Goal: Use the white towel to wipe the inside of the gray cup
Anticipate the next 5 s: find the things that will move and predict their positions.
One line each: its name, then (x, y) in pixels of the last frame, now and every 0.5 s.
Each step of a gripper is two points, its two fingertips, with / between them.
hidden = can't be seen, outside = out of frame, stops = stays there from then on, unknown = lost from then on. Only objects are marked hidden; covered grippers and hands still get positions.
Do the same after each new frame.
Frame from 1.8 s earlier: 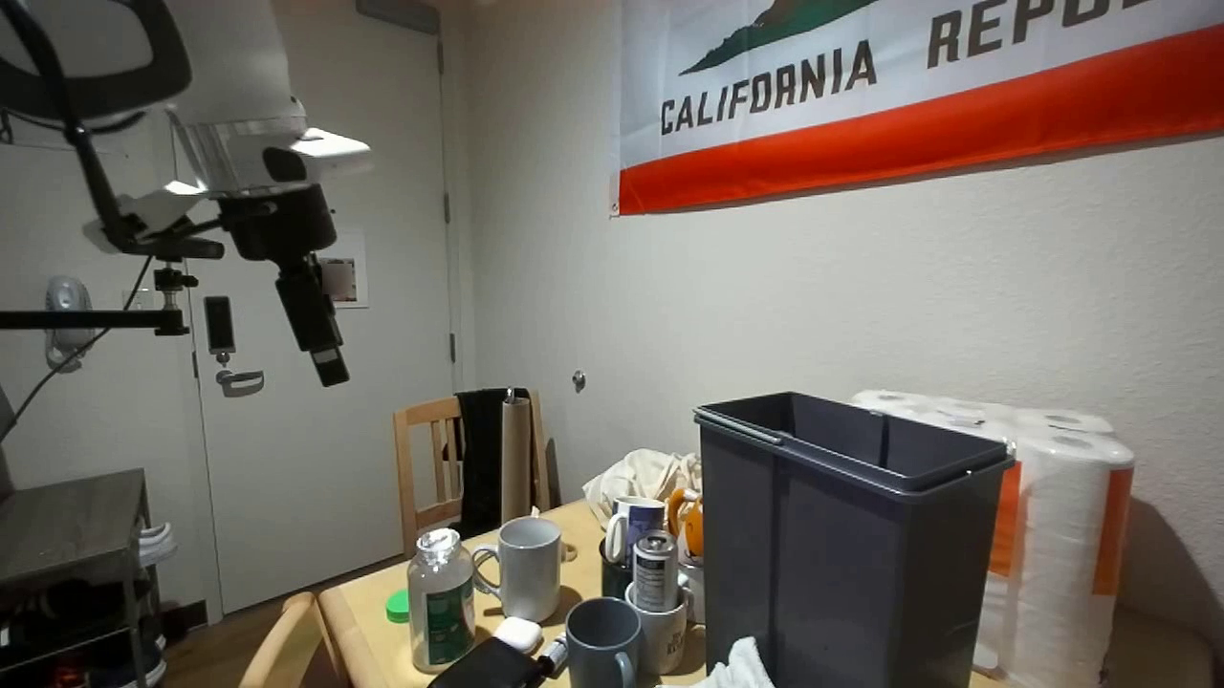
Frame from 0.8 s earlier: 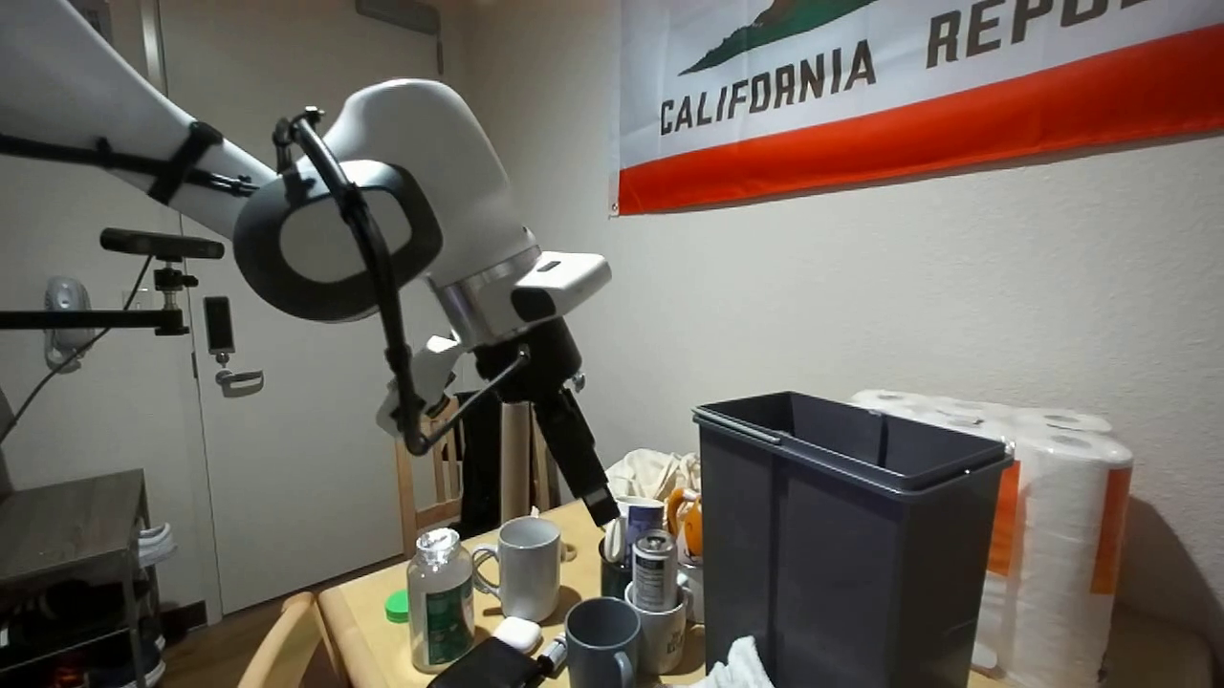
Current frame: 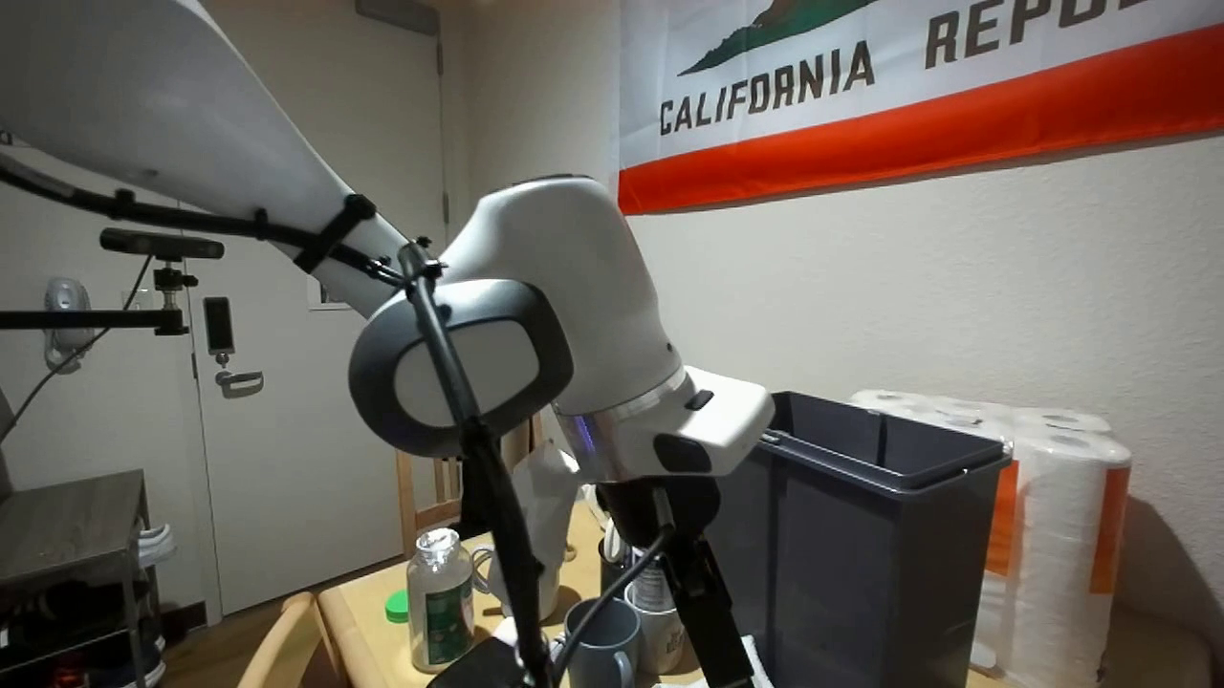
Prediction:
white towel: (736, 673) (736, 673) (736, 673) (741, 676) (744, 677) (744, 678) (729, 674) (677, 645) (621, 615) (605, 614) (589, 613)
gripper: outside/(705, 601) outside/(707, 677) outside outside outside outside outside (646, 610)/(645, 608) (586, 480)/(586, 479) (551, 460)/(550, 459) (565, 513)/(565, 512)

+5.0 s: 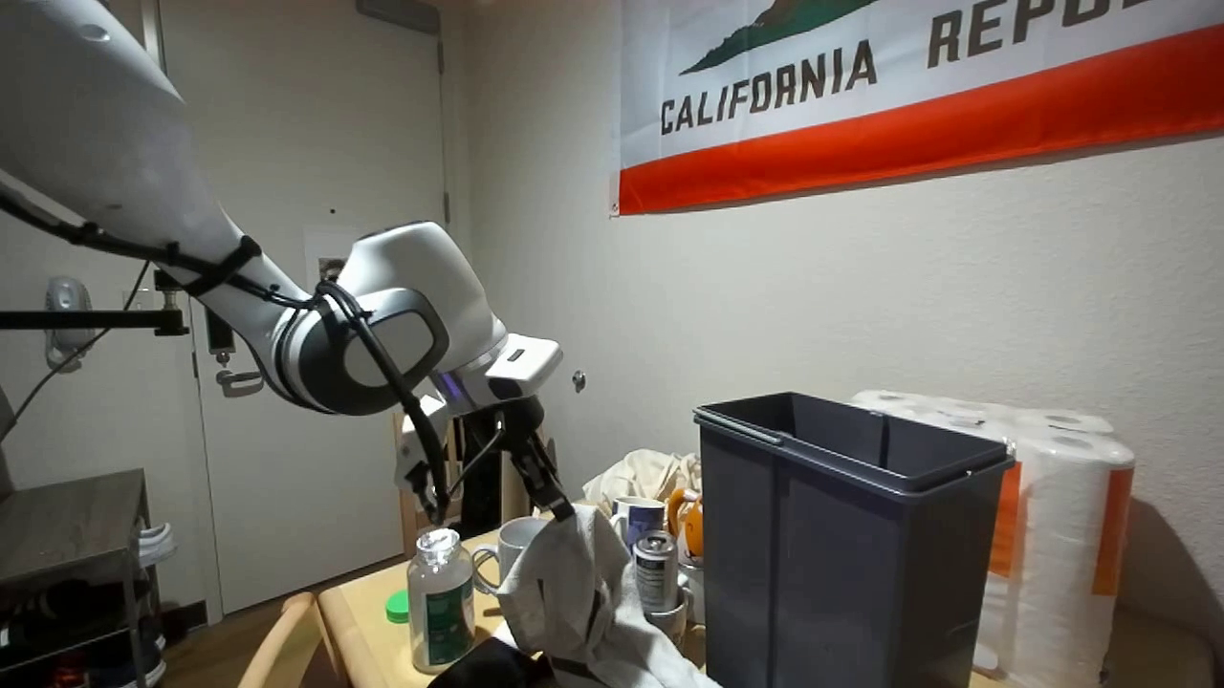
white towel: (589, 613) (591, 625) (593, 633) (600, 640) (606, 647) (611, 650) stops
gripper: (565, 513)/(565, 512) (580, 541)/(580, 540) (574, 571)/(574, 570) (584, 599)/(583, 599) (587, 622)/(586, 622) (578, 636)/(577, 636) (584, 638)/(578, 627) (588, 635)/(577, 615) (572, 646)/(568, 636) (572, 654)/(564, 632) (558, 646)/(558, 644)

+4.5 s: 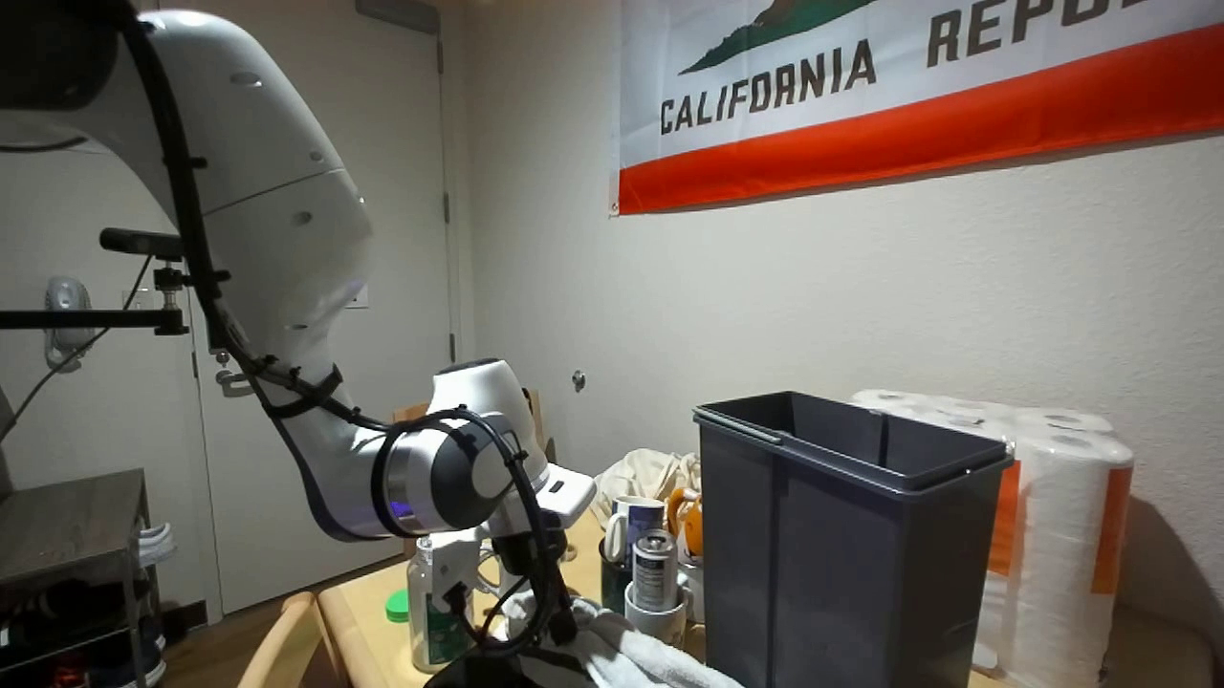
gripper: (572, 654)/(564, 632) (559, 646)/(558, 644) (557, 651)/(557, 650) (565, 638)/(565, 636) (543, 664)/(543, 662) (558, 658)/(558, 657) (560, 654)/(560, 653) (547, 682)/(548, 680) (533, 668)/(534, 667) (580, 660)/(581, 658) (558, 673)/(559, 672)

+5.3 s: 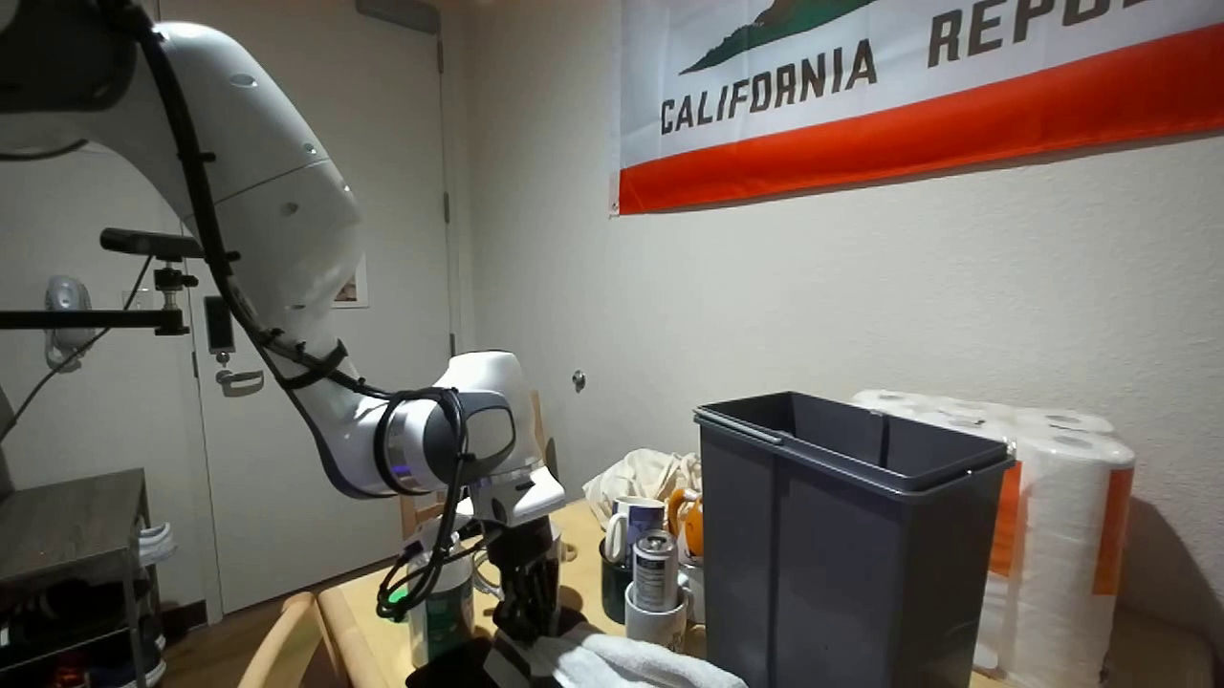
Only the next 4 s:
white towel: (608, 661) (600, 653) (593, 641) (596, 607) (598, 573) (636, 599) (677, 645) (662, 670) (665, 677)
gripper: (542, 662)/(543, 661) (554, 652)/(555, 650) (549, 584)/(549, 583) (531, 491)/(531, 490) (581, 436)/(581, 435) (680, 490)/(681, 489) (724, 619)/(724, 617) outside/(741, 670) (680, 621)/(706, 561)

